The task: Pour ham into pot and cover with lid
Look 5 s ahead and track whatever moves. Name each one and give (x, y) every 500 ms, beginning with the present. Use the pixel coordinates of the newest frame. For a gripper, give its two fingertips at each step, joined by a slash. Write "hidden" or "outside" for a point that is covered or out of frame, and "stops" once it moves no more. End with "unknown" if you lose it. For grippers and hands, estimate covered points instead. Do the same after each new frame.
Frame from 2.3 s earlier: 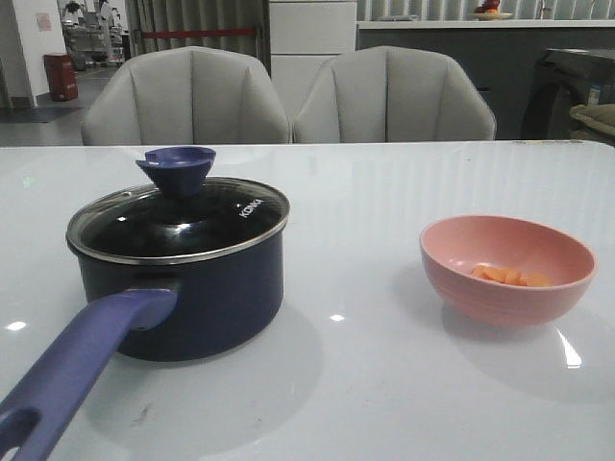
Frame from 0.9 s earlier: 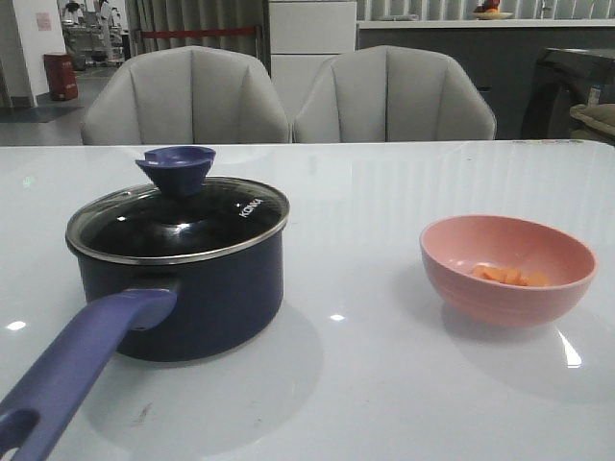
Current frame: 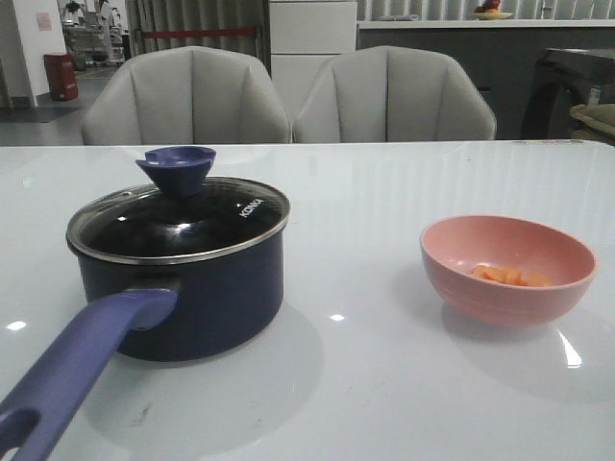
glass lid with blue knob: (178, 212) (178, 212) (178, 212) (178, 212) (178, 212) (178, 212) (178, 212) (180, 202) (165, 184) (91, 146) hidden
robot's left gripper: outside outside outside (84, 68)/(157, 51) (166, 122)/(242, 111) (170, 162)/(244, 157) (174, 175)/(237, 171) (181, 173)/(233, 170) (190, 134)/(241, 130) (147, 99)/(197, 93) outside

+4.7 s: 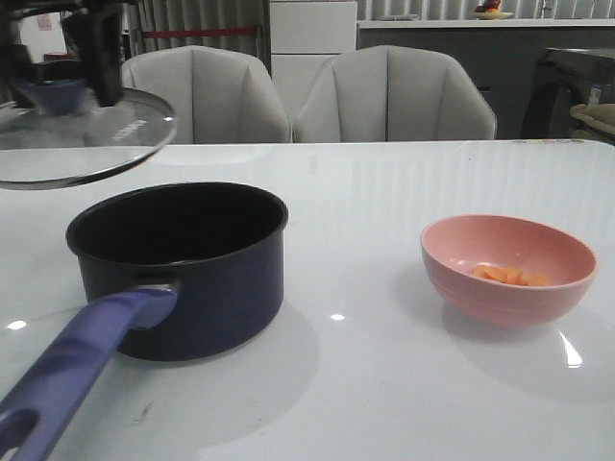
glass lid with blue knob: (63, 132) hidden (0, 282) (3, 294) (6, 300) stops
robot's left gripper: (61, 88)/(112, 82) outside outside outside outside outside outside outside stops

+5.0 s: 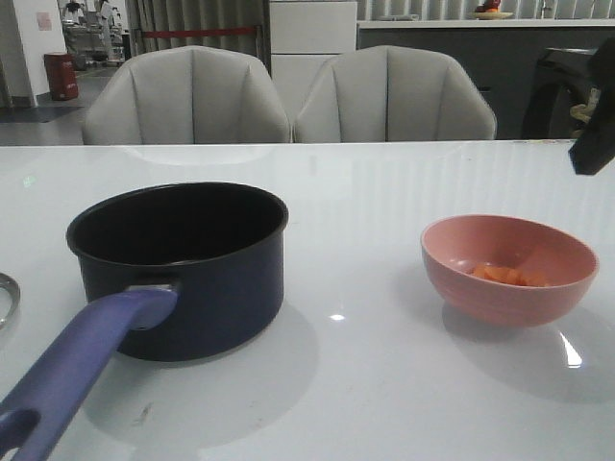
pink bowl: (507, 269) (505, 265) (497, 253) (451, 140) (305, 52) (185, 33) (142, 57) (196, 51) (318, 89) (448, 142) (502, 252)
orange ham slices: (510, 279) (506, 275) (493, 265) (441, 158) (302, 91) (194, 85) (164, 184) hidden hidden hidden hidden
robot's right gripper: outside (558, 223)/outside (559, 266)/(586, 270) (544, 140)/(565, 142) (340, 16)/(360, 14) (229, 1)/outside outside (235, 8)/outside (316, 39)/(335, 39) (513, 135)/(533, 135) (570, 249)/(592, 249)

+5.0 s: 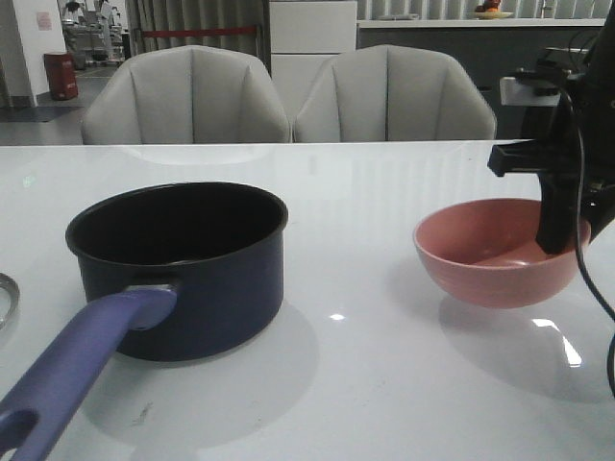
glass lid with blue knob: (6, 300) (6, 300) (6, 300) (6, 300) (6, 300) (6, 300) (6, 300) (6, 300) (6, 300) (5, 283) (3, 264)
pink bowl: (502, 252) (500, 266) stops
robot's right gripper: (570, 247)/(592, 247) (551, 229)/(607, 226) (613, 76)/outside outside outside stops

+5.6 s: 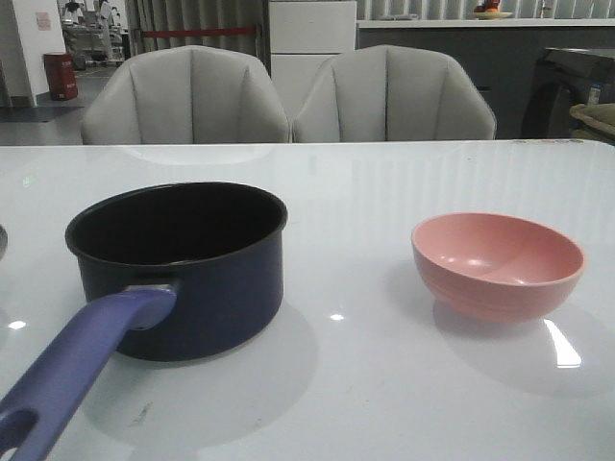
glass lid with blue knob: (2, 241) (37, 166) (107, 172) (169, 195) (170, 202) (172, 208) stops
robot's left gripper: outside outside/(29, 111) (152, 124)/(193, 123) (170, 147)/(210, 148) (171, 158)/(218, 159) (168, 140)/(223, 139) outside outside outside stops

